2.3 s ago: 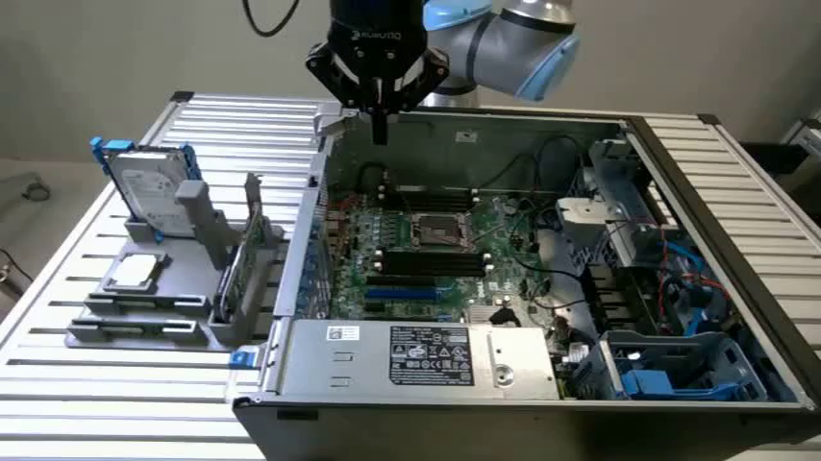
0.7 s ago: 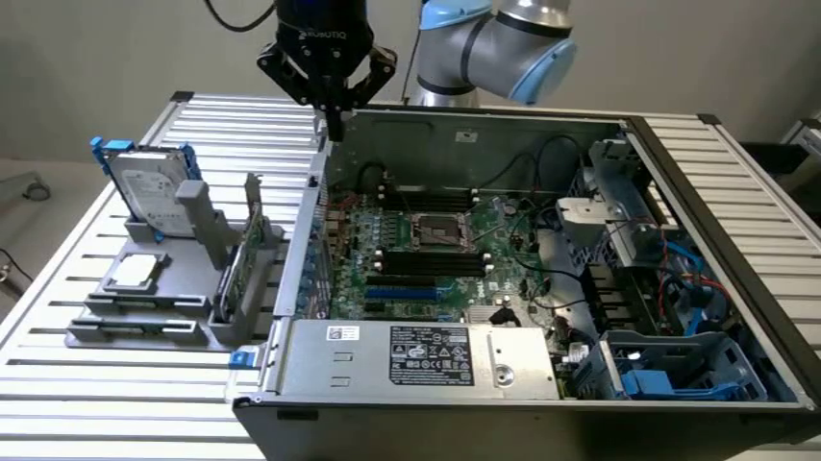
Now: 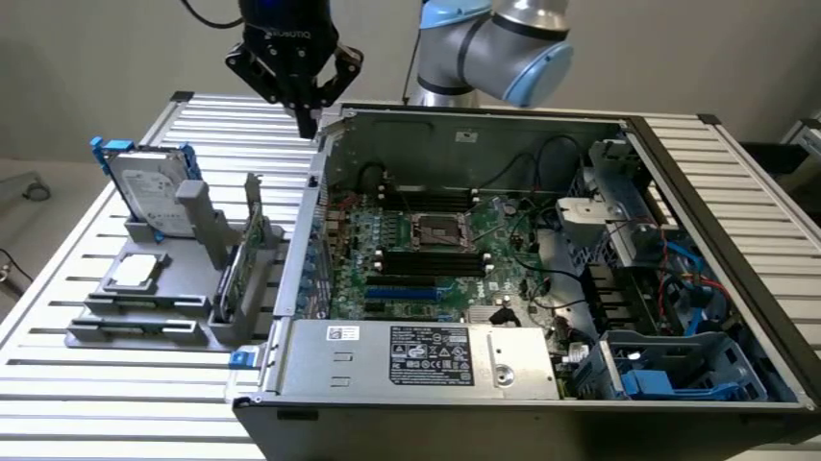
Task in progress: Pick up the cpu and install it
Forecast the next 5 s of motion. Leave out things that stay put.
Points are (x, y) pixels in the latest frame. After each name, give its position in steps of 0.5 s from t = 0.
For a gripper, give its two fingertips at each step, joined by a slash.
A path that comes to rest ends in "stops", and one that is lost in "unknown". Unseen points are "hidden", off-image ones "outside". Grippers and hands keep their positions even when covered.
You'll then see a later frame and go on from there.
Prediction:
gripper: (312, 134)/(311, 134) (291, 131)/(290, 131) (270, 129)/(269, 129) (248, 128)/(248, 128) (226, 127)/(226, 127) (204, 126)/(204, 126) (183, 125)/(182, 125) (162, 124)/(161, 124) (141, 123)/(140, 123) (119, 123)/(119, 123) (99, 123)/(98, 123)

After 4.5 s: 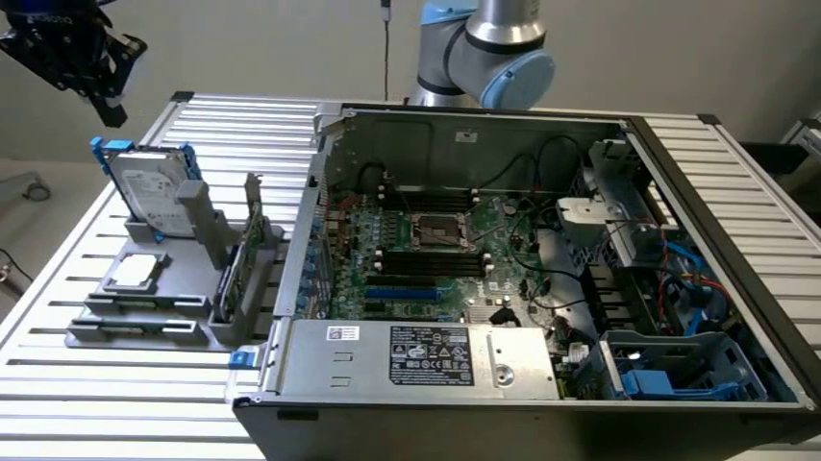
gripper: (119, 123)/(119, 123) (99, 123)/(98, 123) (87, 125)/(87, 125) (86, 128)/(86, 128) (86, 133)/(85, 133) (87, 138)/(86, 138) (87, 138)/(86, 138) (87, 138)/(86, 138) (89, 138)/(85, 138) (98, 139)/(74, 137) (106, 142)/(66, 140)

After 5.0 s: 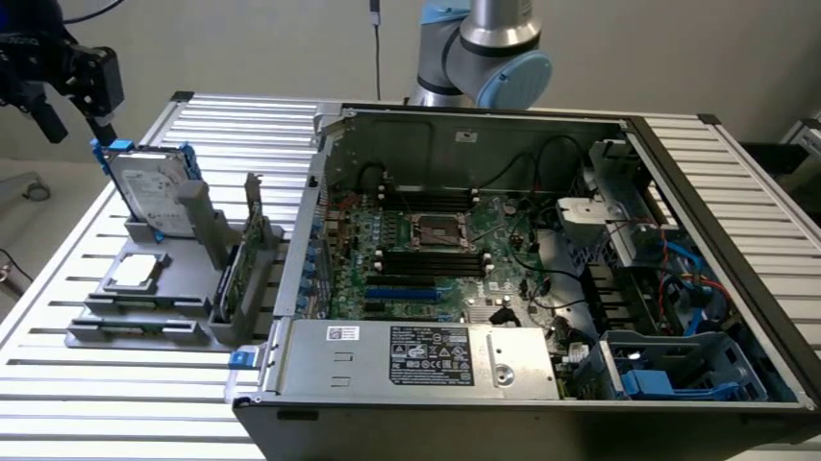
gripper: (106, 142)/(66, 140) (109, 153)/(64, 150) (109, 164)/(63, 162) (110, 175)/(64, 172) (111, 184)/(66, 182) (114, 192)/(69, 190) (118, 198)/(73, 196) (121, 204)/(76, 203) (123, 211)/(79, 210) (126, 218)/(82, 217) (128, 225)/(85, 224)

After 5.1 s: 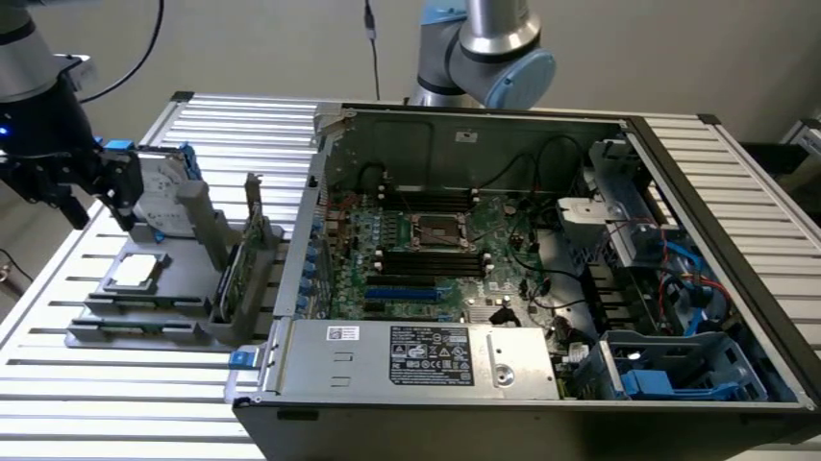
gripper: (128, 226)/(85, 225) (131, 234)/(88, 233) (133, 241)/(91, 240) (136, 247)/(94, 246) (138, 253)/(97, 252) (142, 258)/(101, 257) (145, 262)/(105, 262) (148, 266)/(108, 265) (150, 266)/(111, 266) stops

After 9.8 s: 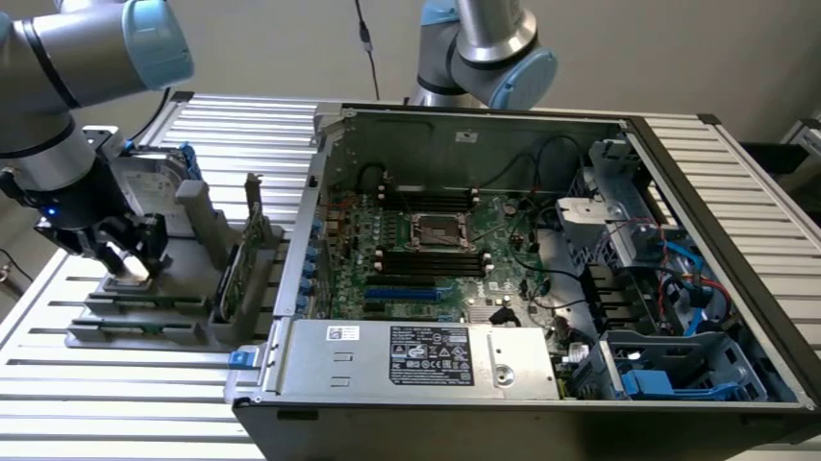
silver square CPU: (135, 270) (133, 267) (131, 264) (127, 260) (122, 252) (114, 242) (106, 230) (99, 216) (109, 204) (118, 192) (128, 180)
gripper: (154, 271)/(120, 270) (153, 268)/(118, 268) (151, 266)/(116, 265) (148, 262)/(113, 261) (144, 255)/(108, 254) (138, 245)/(101, 244) (130, 232)/(92, 231) (124, 218)/(85, 217) (127, 203)/(87, 202) (134, 188)/(93, 186) (147, 174)/(104, 172)

